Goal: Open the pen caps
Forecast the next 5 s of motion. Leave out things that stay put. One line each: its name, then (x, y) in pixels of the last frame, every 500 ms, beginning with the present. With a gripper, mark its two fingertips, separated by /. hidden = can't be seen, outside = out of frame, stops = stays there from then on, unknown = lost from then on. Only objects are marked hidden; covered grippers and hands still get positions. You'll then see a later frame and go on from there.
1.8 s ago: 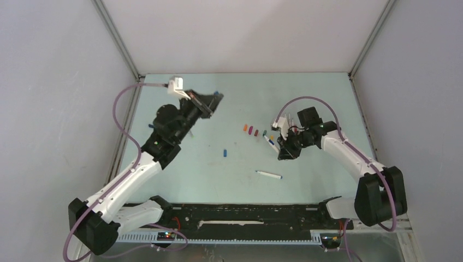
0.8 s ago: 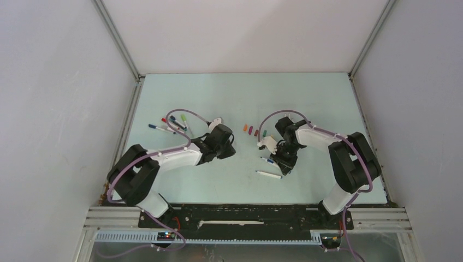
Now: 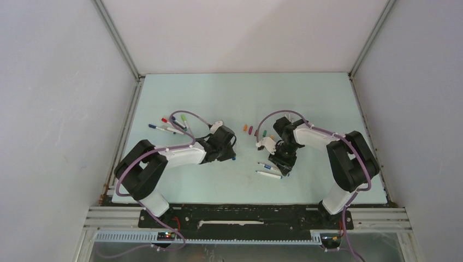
lime green pen cap: (184, 118) (184, 118) hidden hidden hidden hidden hidden hidden hidden (195, 115) (215, 107)
white marker with green tip: (188, 127) (188, 127) hidden hidden (188, 127) (188, 127) (189, 127) (189, 127) (190, 127) (195, 128) (218, 123)
robot's left gripper: (231, 155)/(235, 154) (228, 149)/(234, 147) (198, 130)/(208, 126) (183, 129)/(194, 123) (185, 125)/(192, 121) (184, 124)/(190, 121) (184, 125)/(190, 123) (186, 129)/(190, 127) (190, 133)/(193, 132) (194, 137)/(194, 137) (216, 129)/(216, 129)
robot's right gripper: (284, 174)/(285, 171) (283, 174)/(285, 169) (280, 168)/(282, 163) (280, 164)/(282, 158) (280, 164)/(282, 158) (280, 164)/(282, 159) (280, 164)/(282, 159) (280, 164)/(282, 159) (280, 164)/(282, 158) (280, 164)/(282, 159) (278, 156)/(279, 147)

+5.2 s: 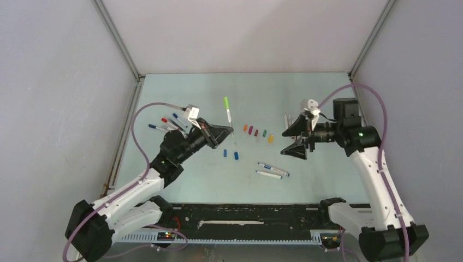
lime green pen cap: (226, 103) (252, 106) (276, 109) (280, 113) (279, 126) (278, 131) (279, 132) hidden hidden hidden hidden
white marker with green tip: (230, 119) (254, 124) (276, 128) (282, 131) (283, 142) (282, 146) (282, 147) (283, 146) (280, 146) (276, 145) (292, 138)
robot's left gripper: (232, 128)/(232, 128) (265, 132)/(265, 132) (280, 137)/(280, 137) (280, 137)/(286, 142) (261, 123)/(271, 135) (272, 124)/(280, 130) (280, 125)/(284, 127) (284, 128)/(284, 128) (285, 124)/(285, 125) (219, 43)/(220, 43) (230, 122)/(230, 122)
robot's right gripper: (280, 151)/(281, 135) (277, 140)/(277, 132) (277, 133)/(277, 126) (278, 131)/(278, 131) (280, 144)/(280, 144) (279, 147)/(279, 147) (278, 146)/(278, 146) (278, 148)/(278, 144) (277, 146)/(277, 146) (269, 151)/(269, 151) (293, 144)/(293, 143)

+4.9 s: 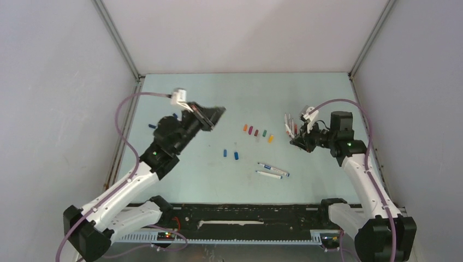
white marker with green tip: (292, 135) (292, 152) (290, 155) (287, 158) (285, 161) (283, 164) (280, 167) stops
robot's left gripper: (224, 108)/(224, 108) (237, 149)/(238, 149) (246, 152)/(247, 152) (245, 157)/(246, 156) (243, 157)/(246, 156) (241, 148)/(246, 147) (202, 134)/(216, 131) (172, 133)/(189, 122) (176, 115)/(186, 108) (179, 117)/(185, 113) (181, 118)/(186, 115)
robot's right gripper: (291, 140)/(291, 140) (292, 157)/(292, 156) (286, 161)/(287, 160) (284, 166)/(285, 164) (284, 167)/(286, 165) (285, 164)/(287, 160) (285, 159)/(288, 155) stops

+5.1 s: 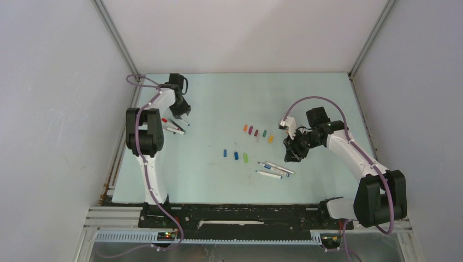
short white marker: (184, 121) (183, 121) (182, 122) (182, 122) (182, 122) (182, 122) (185, 122) (192, 125) (194, 129) stops
robot's left gripper: (181, 118)/(186, 115) (181, 120)/(187, 117) (183, 120)/(188, 117) (182, 117)/(187, 113) (177, 115)/(184, 112) (178, 119)/(182, 117) (182, 120)/(184, 119) (191, 123)/(193, 122) (196, 135)/(198, 134) (192, 129)/(197, 128) (195, 126)/(196, 126)

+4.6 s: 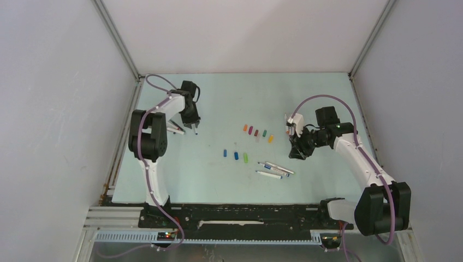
dark blue pen cap: hidden hidden hidden (224, 117) (262, 119) (273, 120) (276, 124) (276, 129) (277, 130) (277, 130) (270, 119)
short white marker: (194, 127) (194, 129) (203, 130) (227, 131) (265, 134) (275, 133) (278, 137) (279, 142) (279, 144) stops
robot's left gripper: (192, 127)/(196, 126) (196, 126)/(196, 126) (196, 128)/(196, 128) (231, 129)/(231, 129) (269, 130)/(269, 130) (277, 133)/(277, 133) (272, 128)/(279, 131) (258, 118)/(269, 125) (275, 126)/(282, 132) (283, 128)/(283, 128) (286, 132)/(287, 132)
robot's right gripper: (289, 156)/(292, 150) (289, 156)/(293, 150) (286, 156)/(288, 150) (277, 157)/(277, 149) (274, 152)/(274, 143) (274, 144)/(274, 141) (274, 143)/(274, 143) (275, 149)/(275, 149) (275, 150)/(275, 150) (275, 151)/(275, 150) (278, 149)/(277, 145)

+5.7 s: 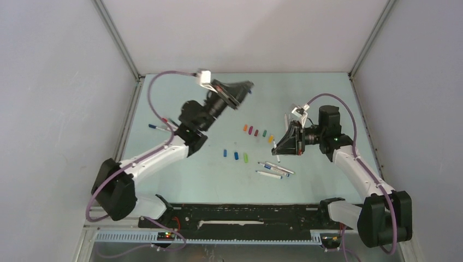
dark blue pen cap: (250, 91) (239, 115) (240, 137) (247, 152) (250, 158) stops
short white marker: (276, 151) (286, 151) (291, 155) (290, 160) (287, 165) stops
robot's left gripper: (253, 84)/(253, 84) (233, 95)/(233, 95) (242, 133)/(242, 133) (252, 149)/(252, 149) (253, 153)/(253, 153) (255, 149)/(255, 149) (253, 155)/(253, 155) (253, 155)/(254, 155) (252, 156)/(255, 155) (249, 156)/(255, 155) (234, 134)/(248, 134)
robot's right gripper: (272, 151)/(272, 151) (281, 149)/(281, 149) (288, 157)/(288, 156) (286, 162)/(287, 161) (285, 166)/(287, 163) (288, 161)/(289, 158) (288, 158)/(290, 155) stops

